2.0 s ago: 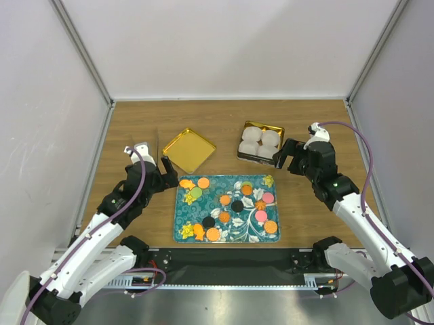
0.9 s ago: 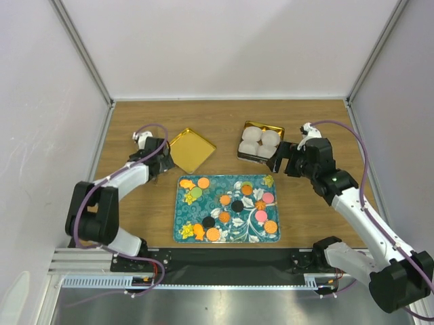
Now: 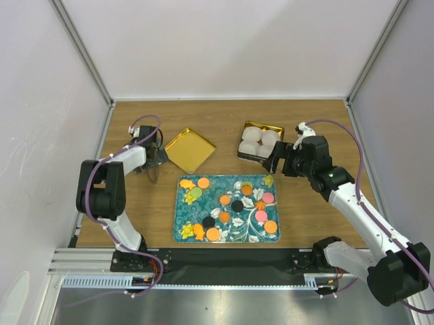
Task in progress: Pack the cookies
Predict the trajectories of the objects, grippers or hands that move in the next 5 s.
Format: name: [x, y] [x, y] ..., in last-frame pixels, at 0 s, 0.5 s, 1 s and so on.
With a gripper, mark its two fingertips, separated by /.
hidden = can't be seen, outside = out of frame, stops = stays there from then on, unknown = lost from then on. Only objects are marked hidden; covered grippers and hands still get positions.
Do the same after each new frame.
metal tongs: [148, 155] [148, 155] [144, 156] [149, 159] [147, 152] [156, 153] [188, 169] [216, 192] [226, 205] stops
robot's left gripper: [141, 170]/[161, 162] [140, 166]/[158, 158] [139, 165]/[154, 158] [141, 165]/[151, 160] [142, 159]/[154, 154] [145, 155]/[157, 151] [174, 168]/[186, 169] [210, 197]/[221, 203] [220, 201]/[231, 207] [225, 202]/[236, 209] [224, 202]/[235, 209]
robot's right gripper: [263, 164]/[284, 166] [260, 164]/[280, 167] [258, 164]/[278, 166] [258, 163]/[278, 164] [258, 163]/[278, 165] [258, 163]/[278, 165] [263, 161]/[283, 163] [268, 163]/[290, 165] [271, 164]/[294, 166] stops

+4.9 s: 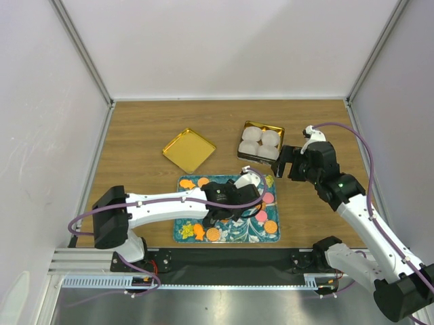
metal tongs: [229, 206] [229, 206] [233, 191] [242, 152] [245, 143] [245, 144] [242, 146] [231, 169] [230, 195] [229, 199] [229, 200]
robot's left gripper: [224, 202]/[235, 209] [225, 202]/[234, 207] [227, 194]/[235, 200] [237, 144]/[245, 147] [237, 141]/[245, 145] [236, 143]/[246, 148] [236, 140]/[247, 145] [225, 163]/[237, 169] [219, 193]/[230, 202] [222, 196]/[233, 204] [224, 198]/[233, 205]

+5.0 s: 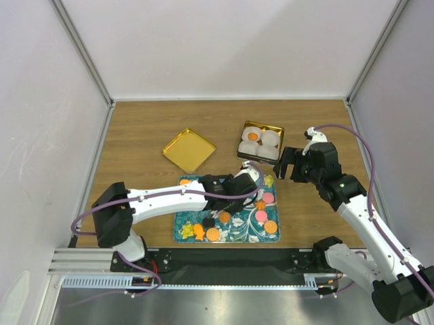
metal tongs: [229, 200] [233, 192] [241, 175] [258, 148] [260, 146] [257, 147] [248, 149] [233, 167] [211, 204] [207, 213] [207, 217]
robot's left gripper: [224, 198]/[233, 205] [229, 193]/[236, 199] [239, 176]/[247, 181] [252, 148]/[259, 152] [253, 145]/[261, 149] [253, 144]/[262, 149] [253, 144]/[262, 148] [227, 168]/[237, 173] [198, 204]/[209, 210] [199, 209]/[210, 216] [200, 213]/[212, 219]
robot's right gripper: [275, 168]/[297, 170] [275, 168]/[298, 170] [276, 168]/[298, 170] [282, 160]/[305, 164] [287, 158]/[311, 162] [288, 159]/[312, 164] [288, 159]/[312, 164] [282, 156]/[305, 160] [277, 157]/[300, 161] stops

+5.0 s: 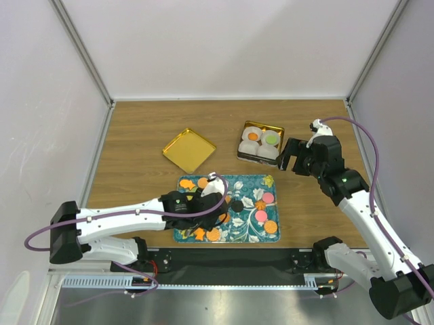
metal tongs: [207, 217] [207, 217] [207, 217] [217, 202] [235, 168] [241, 157] [241, 158] [241, 154] [234, 176] [227, 207] [223, 215]
orange cookie: [225, 200] [225, 200] [225, 199] hidden hidden hidden hidden hidden hidden [246, 149] [246, 149]
robot's left gripper: [200, 212]/[212, 219] [199, 214]/[211, 220] [201, 215]/[210, 221] [211, 196]/[219, 200] [232, 156]/[240, 160] [234, 156]/[242, 161] [234, 157]/[243, 162] [234, 155]/[244, 161] [230, 162]/[242, 169] [213, 206]/[225, 215] [212, 213]/[224, 223]

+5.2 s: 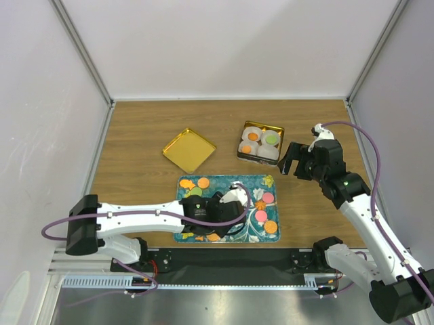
metal tongs: [221, 219] [220, 219] [219, 219] [226, 200] [247, 159] [256, 157] [256, 160] [256, 158] [255, 154] [196, 143] [142, 158]
robot's left gripper: [213, 214]/[224, 224] [212, 216]/[222, 226] [212, 217]/[219, 224] [220, 200]/[228, 205] [245, 157]/[253, 162] [252, 156]/[259, 161] [251, 158]/[259, 164] [250, 157]/[260, 164] [249, 154]/[258, 161] [184, 145]/[195, 145] [136, 166]/[147, 161]
robot's right gripper: [280, 163]/[302, 168] [280, 164]/[303, 168] [280, 164]/[303, 169] [280, 164]/[303, 169] [283, 161]/[306, 166] [287, 162]/[310, 167] [288, 163]/[311, 168] [288, 163]/[311, 168] [288, 163]/[311, 168] [285, 160]/[307, 165] [281, 162]/[303, 166]

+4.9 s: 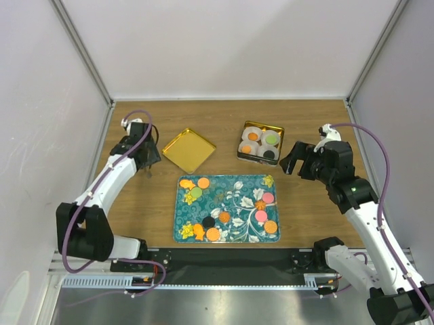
metal tongs: [143, 152] [140, 172] [136, 176] stops
square gold tin lid: [189, 150] [189, 150] [189, 150] [189, 150] [189, 150] [189, 150] [189, 150] [190, 150] [193, 147] [193, 135] [197, 136]
robot's left gripper: [142, 163]/[154, 159] [134, 181]/[146, 176] [129, 184]/[147, 176] [119, 171]/[139, 160] [149, 151]/[162, 142] [164, 164]/[174, 156] [167, 168]/[175, 161] [170, 164]/[173, 161] [174, 155]/[174, 155] [171, 139]/[171, 139] [173, 140]/[173, 140]
robot's right gripper: [281, 161]/[303, 165] [282, 163]/[304, 167] [282, 163]/[303, 167] [279, 163]/[300, 167] [277, 164]/[298, 168] [279, 166]/[301, 170] [280, 169]/[301, 173] [280, 169]/[302, 173] [281, 170]/[303, 174] [271, 164]/[292, 166] [250, 149]/[270, 148]

